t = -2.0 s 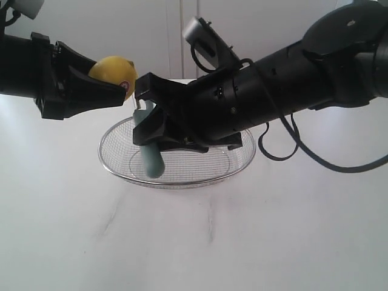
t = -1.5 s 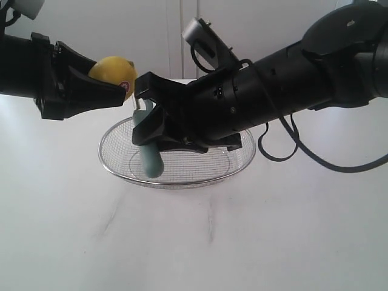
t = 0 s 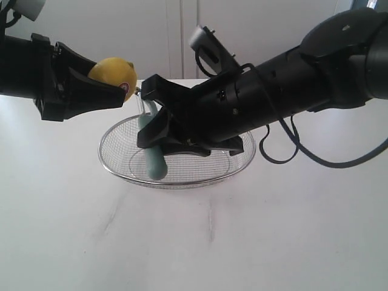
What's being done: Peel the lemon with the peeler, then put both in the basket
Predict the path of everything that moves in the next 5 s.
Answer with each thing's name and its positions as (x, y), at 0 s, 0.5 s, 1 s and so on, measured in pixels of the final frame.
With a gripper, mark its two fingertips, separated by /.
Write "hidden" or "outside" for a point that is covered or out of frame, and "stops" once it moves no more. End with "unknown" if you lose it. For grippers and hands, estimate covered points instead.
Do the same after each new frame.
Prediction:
teal peeler: (150, 136) (142, 133) (142, 126) (146, 107) (152, 95) (166, 91) (186, 86) (211, 82) (218, 77) (212, 90) (208, 110)
robot's right gripper: (137, 142)/(153, 150) (128, 139)/(143, 148) (128, 132)/(143, 140) (135, 112)/(150, 121) (139, 102)/(155, 111) (145, 103)/(161, 111) (175, 95)/(189, 102) (214, 96)/(230, 97) (212, 88)/(228, 87) (204, 96)/(219, 95) (202, 121)/(215, 120)

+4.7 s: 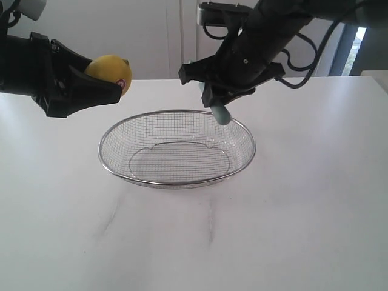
teal peeler: (210, 95) (207, 119) (206, 136) (207, 142) (208, 148) (206, 152) (204, 154) stops
robot's right gripper: (204, 104)/(218, 103) (200, 134)/(214, 133) (201, 147)/(214, 147) (201, 150)/(214, 150) (203, 161)/(216, 161) (203, 161)/(216, 161) (199, 163)/(222, 162) (199, 162)/(222, 162) (198, 141)/(221, 142) (211, 136)/(211, 136) (215, 144)/(215, 144)

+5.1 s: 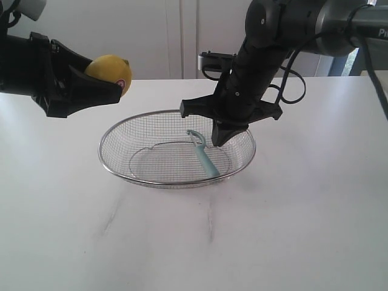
yellow lemon: (109, 76) (109, 76) (109, 76) (109, 76) (108, 77) (108, 80) (104, 83) (93, 87) (82, 91) (107, 105) (126, 115)
robot's left gripper: (101, 74)/(120, 96) (101, 74)/(120, 96) (101, 74)/(120, 96) (101, 74)/(120, 96) (101, 74)/(120, 96) (100, 78)/(118, 101) (100, 79)/(118, 102) (91, 73)/(113, 94) (69, 85)/(91, 106) (87, 100)/(107, 122) (115, 110)/(134, 129)
robot's right gripper: (215, 144)/(215, 144) (217, 148)/(217, 148) (252, 151)/(252, 151) (299, 141)/(299, 141) (312, 140)/(312, 140) (312, 140)/(312, 140) (312, 140)/(312, 140) (307, 130)/(307, 130) (303, 118)/(303, 118) stops

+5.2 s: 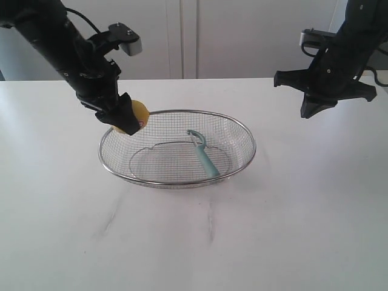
yellow lemon: (130, 117) (138, 130) (146, 142) (150, 150) (150, 153) stops
robot's left gripper: (122, 113)/(139, 132) (136, 132)/(151, 153) (142, 139)/(156, 160) (144, 147)/(154, 171) (144, 141)/(157, 173) (141, 129)/(154, 165) (141, 123)/(154, 145) (143, 135)/(144, 137) (129, 125)/(131, 126) (119, 127)/(121, 128) (113, 129)/(115, 130)

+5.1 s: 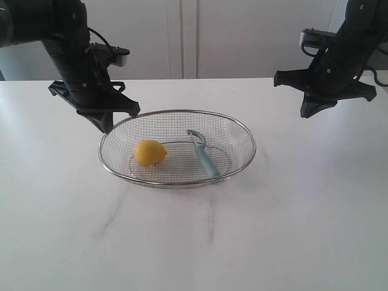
robot's left gripper: (107, 131)/(109, 131) (70, 132)/(72, 133) (55, 108)/(58, 109) (26, 98)/(29, 99) outside outside outside outside outside outside outside

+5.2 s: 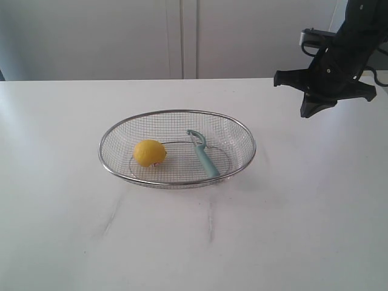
robot's right gripper: (303, 116)/(303, 116) (303, 116)/(303, 116) (303, 115)/(303, 115) (303, 115)/(303, 115) (303, 115)/(303, 115) (303, 115)/(303, 115) (310, 85)/(310, 85) (334, 28)/(334, 28) outside outside outside

